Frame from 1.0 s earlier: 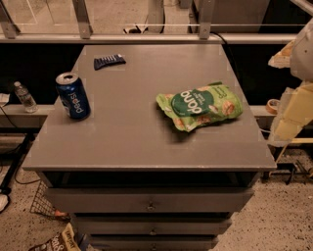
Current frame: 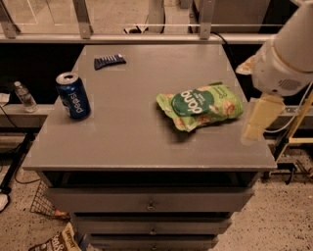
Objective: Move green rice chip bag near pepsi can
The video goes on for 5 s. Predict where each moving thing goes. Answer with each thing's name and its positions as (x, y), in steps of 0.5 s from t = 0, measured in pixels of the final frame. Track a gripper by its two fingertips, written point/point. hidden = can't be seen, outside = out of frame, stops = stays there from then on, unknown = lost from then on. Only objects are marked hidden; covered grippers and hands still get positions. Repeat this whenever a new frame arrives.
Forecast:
green rice chip bag: (200, 106) (200, 106) (200, 106) (199, 106) (198, 105) (194, 99) (191, 92) (184, 86) (168, 81) (149, 80) (144, 82)
robot gripper: (248, 141)/(237, 71) (226, 140)/(213, 76) (211, 140)/(197, 80) (202, 130)/(191, 89) (194, 121)/(185, 98) (190, 110)/(182, 90) (186, 99)/(179, 82) (178, 90)/(171, 76) (163, 87)/(155, 72) (145, 87)/(135, 73) (140, 89)/(130, 75)

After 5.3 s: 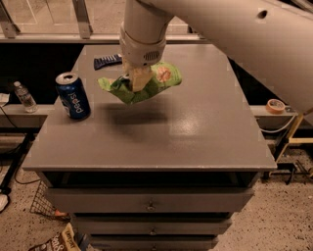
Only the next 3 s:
green rice chip bag: (140, 83) (135, 88) (130, 92) (127, 96) (128, 100) (128, 103) (128, 103)
robot gripper: (137, 91)/(127, 76) (132, 94)/(122, 81) (127, 98)/(118, 85) (124, 102)/(114, 86) (127, 108)/(112, 83) (133, 114)/(113, 77) (148, 119)/(119, 66)

